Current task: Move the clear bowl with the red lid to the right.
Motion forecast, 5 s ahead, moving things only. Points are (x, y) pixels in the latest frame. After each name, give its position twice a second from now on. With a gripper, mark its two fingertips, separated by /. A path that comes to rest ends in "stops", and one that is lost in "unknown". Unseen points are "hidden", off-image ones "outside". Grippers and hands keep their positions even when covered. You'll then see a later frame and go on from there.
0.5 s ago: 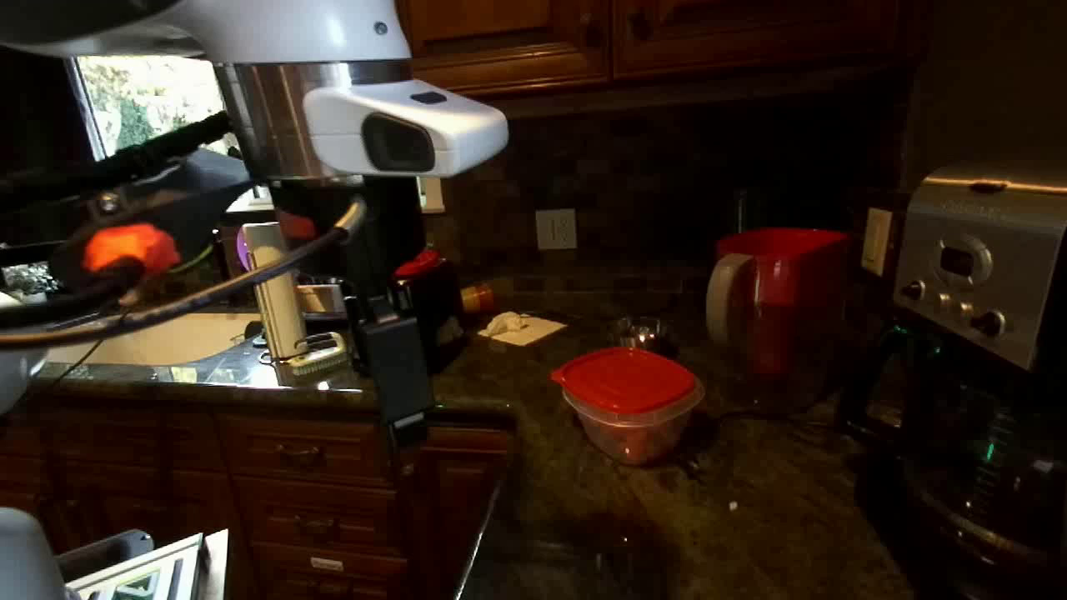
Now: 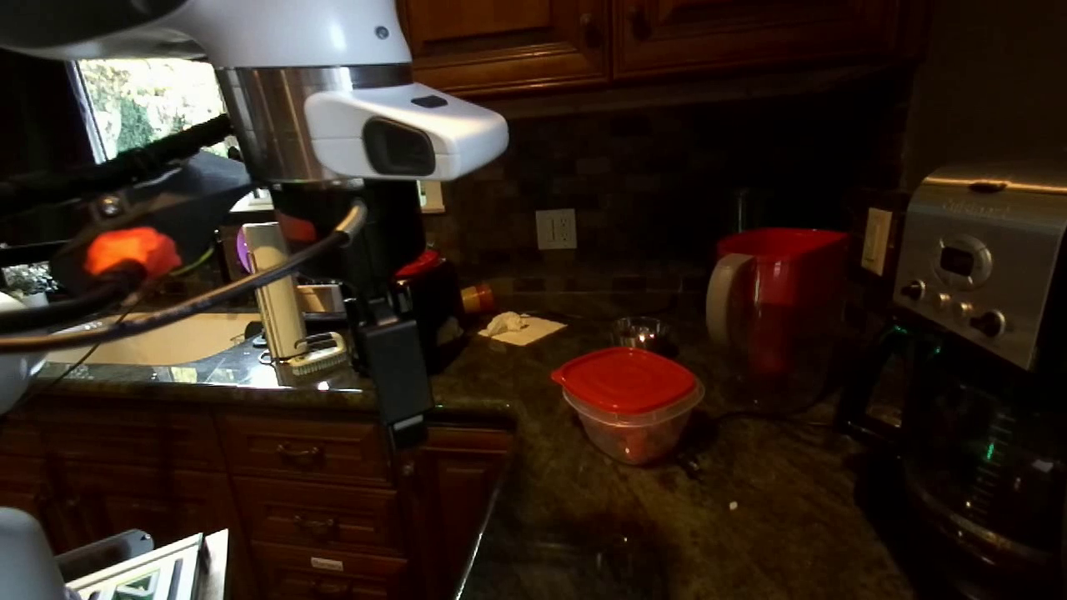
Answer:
gripper: (415, 440)/(388, 369) (415, 440)/(388, 369) (415, 440)/(388, 369) (483, 367)/(453, 305) (575, 335)/(547, 274) (580, 339)/(554, 272) (617, 402)/(598, 321) (646, 393)/(626, 314) (658, 452)/(640, 372) (650, 470)/(637, 393) (652, 455)/(641, 385)

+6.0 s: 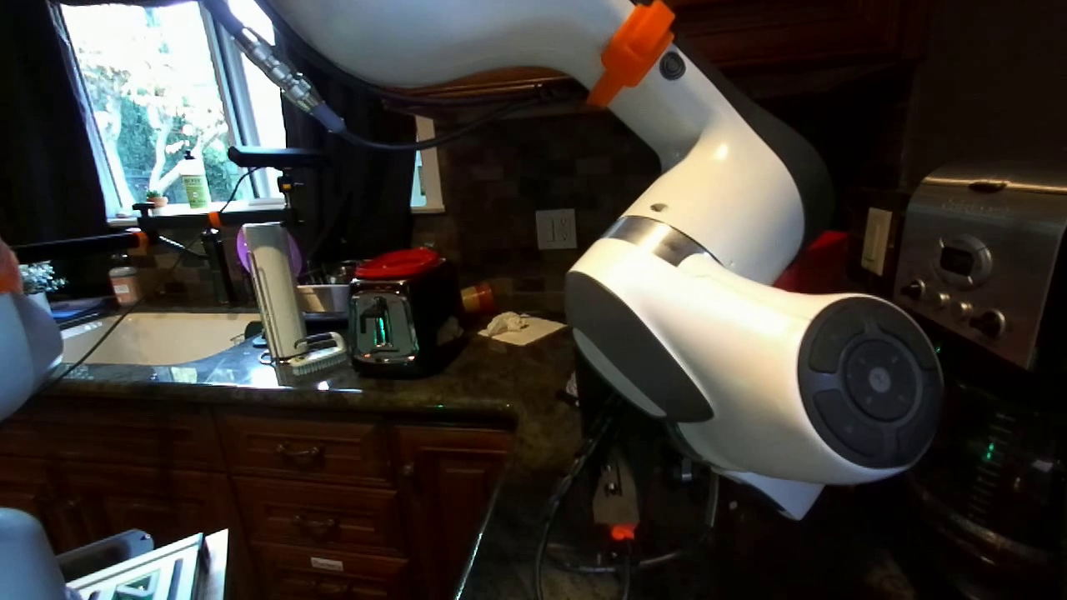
clear bowl with red lid: (635, 397) hidden (640, 377) hidden hidden (728, 419) (784, 483) (829, 535) (848, 564) (850, 577) (850, 577)
gripper: (651, 427)/(648, 408) (653, 423)/(650, 409) (651, 409)/(648, 395) (633, 389)/(631, 375) (648, 400)/(647, 384) (672, 463)/(672, 444) (720, 553)/(724, 529) (741, 588)/(746, 564) outside outside/(829, 596) (701, 484)/(695, 357)

